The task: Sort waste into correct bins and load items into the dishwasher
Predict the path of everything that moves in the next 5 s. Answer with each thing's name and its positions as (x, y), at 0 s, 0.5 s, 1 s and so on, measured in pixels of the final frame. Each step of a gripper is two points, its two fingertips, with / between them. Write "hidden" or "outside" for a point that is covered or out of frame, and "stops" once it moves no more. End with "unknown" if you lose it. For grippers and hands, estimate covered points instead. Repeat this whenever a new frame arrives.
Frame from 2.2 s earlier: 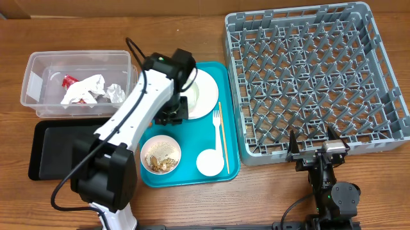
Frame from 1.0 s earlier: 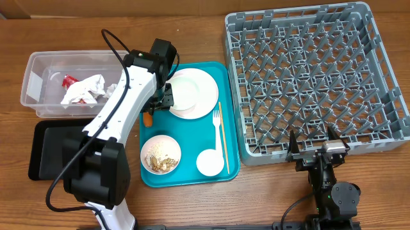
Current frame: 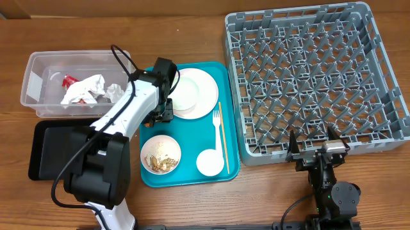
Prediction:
orange carrot: (148, 106) (148, 106) (148, 106) (148, 106) (148, 106) hidden hidden hidden hidden (69, 147) hidden
robot's left gripper: (147, 120)/(159, 120) (142, 117)/(156, 116) (142, 118)/(157, 117) (144, 120)/(155, 119) (146, 119)/(153, 119) (144, 108)/(151, 108) (139, 95)/(147, 94) (115, 103)/(123, 99) (80, 118)/(86, 112) (76, 147)/(80, 140) (73, 168)/(76, 160)

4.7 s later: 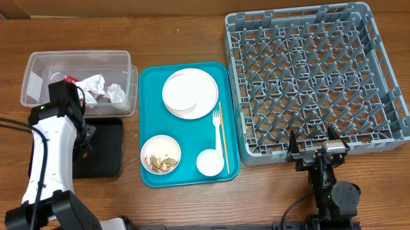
orange carrot: (69, 147) hidden (69, 165) stops
robot's left gripper: (76, 157)/(80, 150) (74, 175)/(77, 168) (79, 174)/(86, 154) (74, 164)/(81, 148) (97, 140)/(105, 120) (124, 136)/(135, 121) (147, 136)/(157, 130) (170, 136)/(184, 133) (184, 133)/(186, 133) (178, 139)/(179, 139) (175, 137)/(185, 135)

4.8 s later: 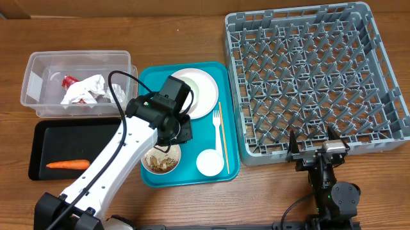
robot's left gripper: (177, 137)/(182, 136) (170, 142)/(189, 139) (171, 147)/(189, 143) (171, 147)/(189, 144) (167, 152)/(183, 149) (167, 144)/(184, 141) (167, 144)/(184, 141) (171, 152)/(185, 149) (174, 145)/(185, 143) (175, 146)/(184, 144) (179, 145)/(180, 145)

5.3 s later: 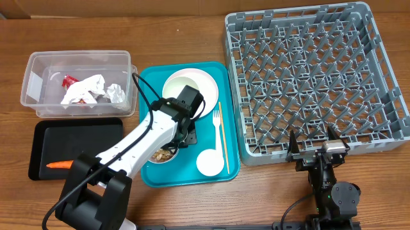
pale pink bowl: (160, 144) (153, 134) (132, 125) (92, 127) (75, 130) (66, 132) (70, 125) (76, 126) (82, 130) (86, 129) (89, 123)
rice and peanut scraps: (160, 148) (153, 138) (132, 128) (92, 131) (75, 134) (67, 135) (70, 129) (75, 130) (80, 134) (84, 138) (88, 141)
robot's left gripper: (179, 143)/(179, 143) (175, 133)/(176, 133) (155, 122)/(155, 122) (106, 119)/(106, 119) (95, 120)/(95, 119) (81, 121)/(81, 121) (83, 116)/(84, 115) (101, 109)/(102, 108) (97, 121)/(97, 120) (90, 121)/(90, 121) (96, 117)/(96, 117)

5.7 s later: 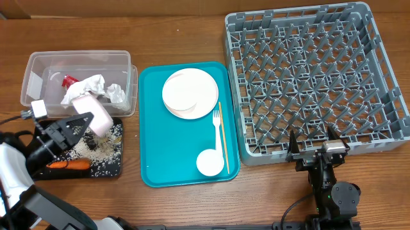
pale pink bowl: (93, 115) (81, 120) (79, 123) (85, 124) (90, 126) (119, 124) (142, 126) (158, 128) (160, 132) (162, 135) (165, 137)
rice and peanut scraps: (94, 146) (87, 148) (84, 148) stops
robot's left gripper: (91, 114)/(91, 114) (75, 121)/(75, 121) (77, 122)/(77, 122) (77, 122)/(77, 122) (82, 121)/(82, 121) (120, 119)/(120, 119) (147, 120)/(147, 120) (177, 130)/(177, 130) (180, 135)/(181, 135) (180, 134)/(180, 134) (176, 135)/(187, 135)

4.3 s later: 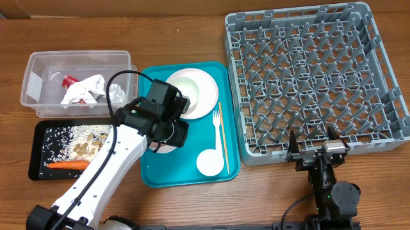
pale pink bowl: (161, 134) (164, 135) (167, 138) (170, 141) stops
robot's left gripper: (180, 135)/(180, 135) (181, 134)/(182, 134) (173, 134)/(191, 135) (170, 131)/(199, 132) (175, 130)/(204, 130) (175, 131)/(204, 131) (176, 129)/(204, 129) (177, 129)/(206, 129) (178, 129)/(205, 129) (186, 135)/(197, 135) (184, 141)/(194, 140)
robot's right gripper: (292, 131)/(327, 128) (292, 131)/(327, 128) (292, 131)/(327, 128) (292, 131)/(327, 128) (288, 132)/(323, 126) (277, 146)/(309, 130) (288, 170)/(325, 145) (281, 164)/(309, 144) (279, 137)/(308, 137) (270, 131)/(298, 138) (270, 132)/(298, 139)

